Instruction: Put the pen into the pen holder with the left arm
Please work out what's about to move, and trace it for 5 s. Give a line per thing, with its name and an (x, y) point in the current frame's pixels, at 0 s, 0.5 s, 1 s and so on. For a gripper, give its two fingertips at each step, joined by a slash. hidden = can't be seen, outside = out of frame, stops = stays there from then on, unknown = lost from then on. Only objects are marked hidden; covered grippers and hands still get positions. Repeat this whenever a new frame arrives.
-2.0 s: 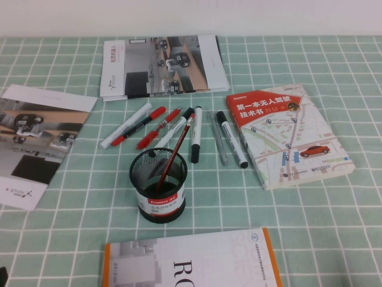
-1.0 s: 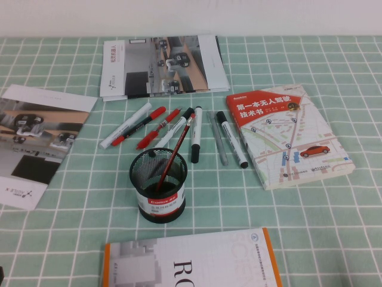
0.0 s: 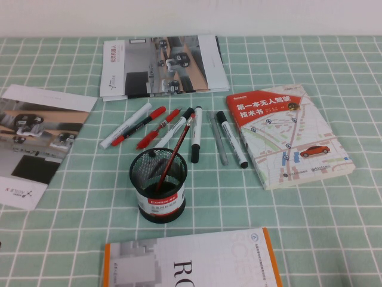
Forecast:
white marker pen: (126, 126) (126, 126) (126, 126) (126, 126) (126, 126) (126, 126) (126, 126) (125, 126) (123, 127) (119, 128) (117, 62)
robot's left gripper: outside outside (57, 148)/(57, 148) (93, 113)/(93, 113) (116, 98)/(116, 98) (122, 118)/(122, 118) (117, 124)/(128, 129) (114, 131)/(122, 135) (113, 137)/(118, 140) (109, 135)/(114, 137) (107, 73)/(113, 76)

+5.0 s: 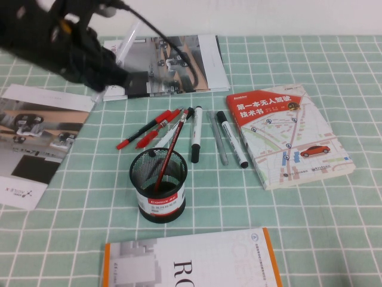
white marker pen: (117, 62) (141, 96) (152, 108) (160, 123) (162, 135) (159, 153) (158, 160) stops
red pencil: (171, 151) (171, 151) (171, 151) (171, 151) (172, 151) (178, 153) stops
robot's left gripper: (107, 73)/(113, 76) (132, 117)/(139, 120) (149, 124)/(156, 127) (156, 141)/(162, 143) (154, 151)/(164, 155) (151, 149)/(161, 153) (130, 141)/(131, 141) (125, 148)/(125, 148) (28, 175)/(28, 175) outside outside

